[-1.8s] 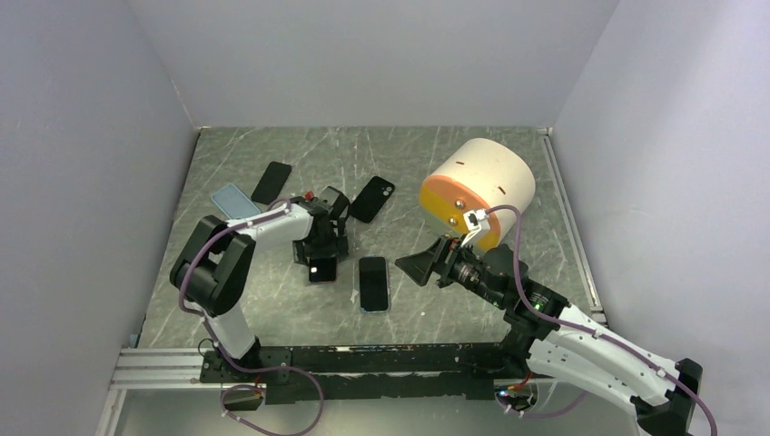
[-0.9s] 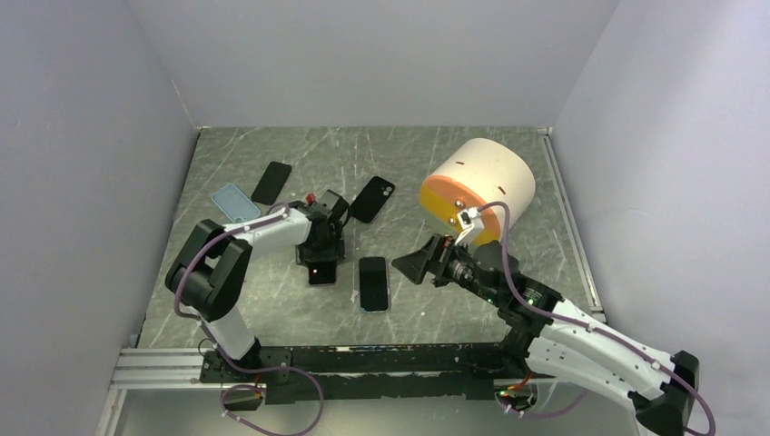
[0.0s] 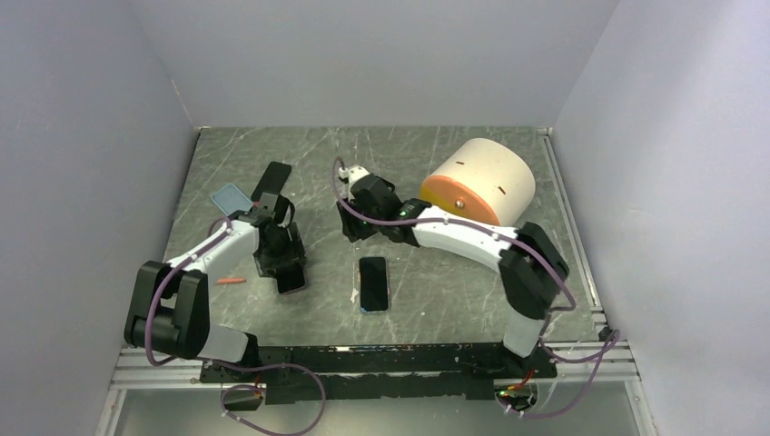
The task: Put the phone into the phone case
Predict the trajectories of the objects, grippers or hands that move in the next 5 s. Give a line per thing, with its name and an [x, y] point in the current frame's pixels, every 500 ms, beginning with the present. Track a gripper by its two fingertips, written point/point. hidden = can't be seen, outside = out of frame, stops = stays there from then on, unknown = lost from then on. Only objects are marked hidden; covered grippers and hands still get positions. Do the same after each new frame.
dark phone with purple edge: [286, 267] [286, 265] [278, 260] [267, 252] [264, 252] [258, 252] [256, 251] [256, 251] [271, 247] [296, 245] [318, 250]
black phone case: [372, 199] [372, 199] [369, 199] [370, 199] [367, 199] [367, 199] [346, 228] [330, 255] [329, 266] stops
robot's left gripper: [278, 275]/[302, 266] [277, 272]/[302, 263] [269, 268]/[293, 257] [258, 261]/[282, 249] [255, 261]/[278, 248] [251, 261]/[273, 248] [250, 261]/[273, 248] [249, 261]/[271, 247] [260, 256]/[280, 242] [289, 250]/[312, 244] [312, 258]/[336, 257]
robot's right gripper: [346, 231]/[356, 225] [350, 217]/[359, 214] [349, 219]/[357, 216] [350, 220]/[357, 217] [351, 209]/[358, 205] [348, 216]/[355, 212] [343, 224]/[343, 224] [317, 267]/[317, 267] [314, 291]/[324, 271] [334, 272]/[360, 246] [360, 261]/[389, 242]

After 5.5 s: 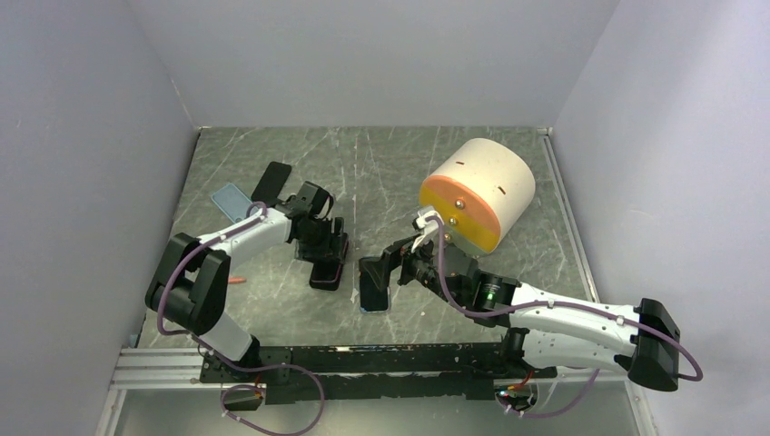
robot's left gripper: [318, 261]/[342, 260] [316, 260]/[340, 260] [315, 267]/[340, 267] [311, 263]/[342, 262] [293, 246]/[316, 233] [295, 256]/[313, 241] [298, 262]/[316, 246] [299, 262]/[315, 246] [300, 264]/[315, 251] [303, 266]/[317, 252] [309, 264]/[322, 251]
robot's right gripper: [364, 260]/[393, 243] [363, 261]/[393, 244] [367, 260]/[398, 247] [365, 265]/[395, 252] [342, 281]/[368, 259] [327, 302]/[347, 272] [329, 300]/[348, 271] [331, 292]/[345, 270] [337, 285]/[344, 276] [337, 283]/[345, 274] [336, 279]/[343, 272]

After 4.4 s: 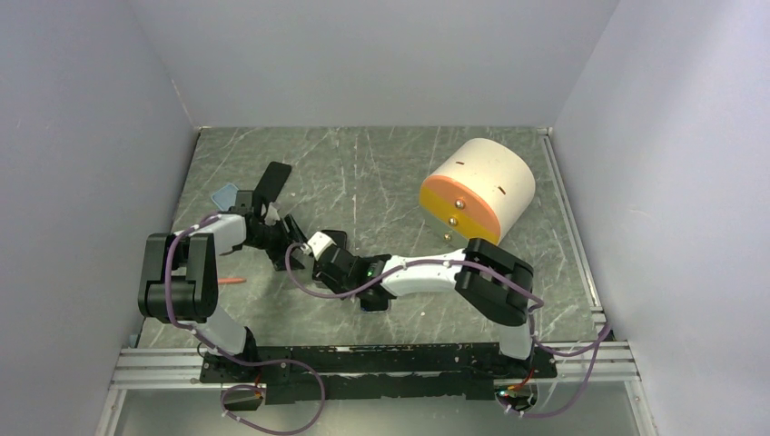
robot's left gripper: [303, 266]/[317, 252] [308, 264]/[321, 250] [310, 269]/[324, 256] [314, 267]/[320, 261] [306, 247]/[317, 236] [311, 252]/[322, 241] [318, 256]/[322, 252] [314, 261]/[324, 250] [304, 255]/[313, 245] [308, 257]/[316, 247] [310, 258]/[318, 247]
robot's right gripper: [337, 284]/[345, 274] [337, 279]/[343, 272] [336, 274]/[342, 269] [335, 271]/[345, 263] [335, 242]/[350, 237] [322, 250]/[352, 245] [325, 248]/[354, 247] [321, 245]/[350, 247] [320, 244]/[347, 246] [316, 244]/[343, 247] [313, 244]/[338, 248]

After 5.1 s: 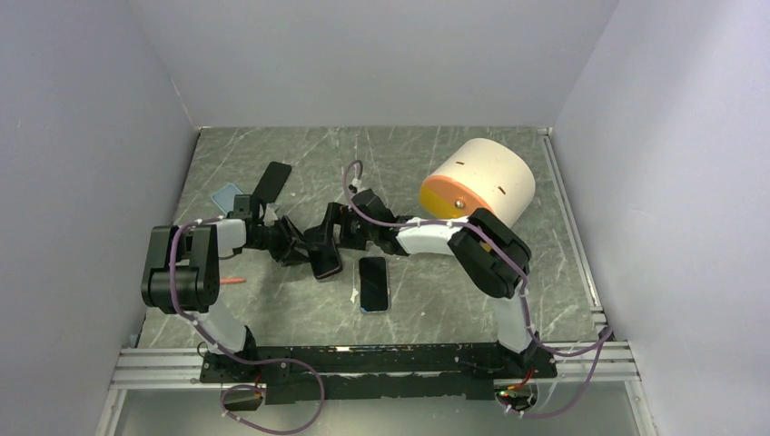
robot's left gripper: [310, 259]/[317, 249] [311, 263]/[318, 254] [310, 267]/[314, 261] [308, 268]/[314, 261] [305, 271]/[312, 263] [304, 272]/[311, 264] [304, 272]/[311, 265] [301, 272]/[313, 260] [292, 230]/[307, 217] [307, 216]/[314, 209] [321, 227]/[326, 223]
robot's right gripper: [312, 241]/[335, 245] [311, 237]/[331, 242] [312, 238]/[329, 243] [312, 238]/[326, 243] [309, 242]/[323, 246] [317, 252]/[322, 253] [319, 252]/[323, 253] [320, 256]/[323, 256] [326, 245]/[328, 245] [347, 259]/[349, 259] [344, 257]/[345, 257]

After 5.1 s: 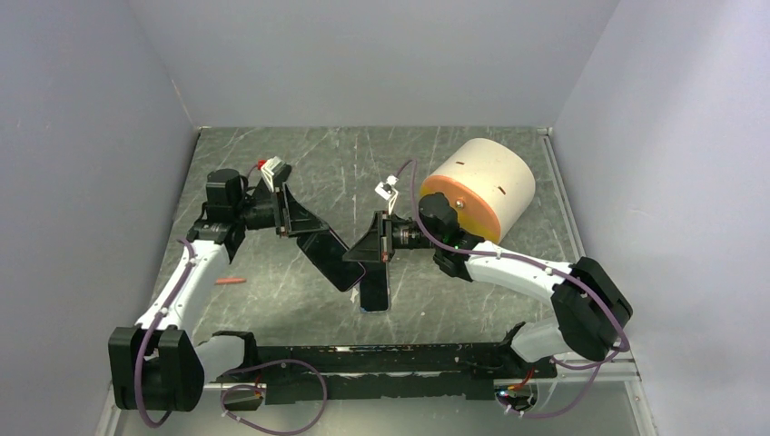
dark phone with purple edge: [331, 257] [331, 257] [335, 240] [345, 215] [348, 207] [349, 205] [347, 208] stops
black phone case: [331, 257] [331, 257] [335, 240] [345, 215] [348, 207] [349, 205] [347, 208] stops
robot's left gripper: [324, 228]/[327, 225] [326, 229]/[326, 228] [319, 225]/[328, 217] [329, 223]/[333, 210] [340, 228]/[342, 217] [346, 223]/[346, 222] [344, 225]/[346, 216] [346, 216]/[347, 213] stops
robot's right gripper: [344, 256]/[345, 255] [344, 258]/[345, 258] [348, 240]/[349, 240] [356, 218]/[357, 218] [358, 209]/[359, 210] [359, 208]/[361, 209] [358, 211]/[359, 212] [355, 219]/[356, 220] [356, 225]/[362, 227] [358, 228]/[363, 229] [360, 233]/[362, 233]

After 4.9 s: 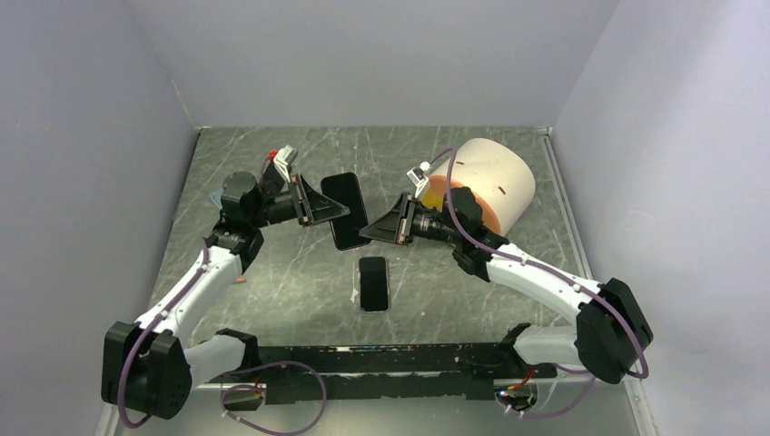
dark phone with purple edge: [345, 211] [349, 222] [331, 235] [332, 246] [334, 257] stops
black phone case: [345, 211] [349, 222] [331, 235] [332, 246] [334, 257] stops
robot's left gripper: [348, 210]/[349, 210] [350, 221]/[351, 220] [333, 235]/[335, 234] [324, 244]/[326, 242] [336, 259]/[341, 255] [321, 262]/[336, 254] [284, 233]/[313, 222] [225, 223]/[244, 207] [226, 234]/[238, 224] [233, 229]/[236, 227] [235, 230]/[235, 230]
robot's right gripper: [360, 232]/[361, 233] [363, 242]/[365, 243] [376, 236]/[393, 236] [390, 244]/[406, 240] [388, 243]/[406, 238] [388, 241]/[409, 236] [392, 230]/[415, 227] [392, 234]/[415, 229] stops

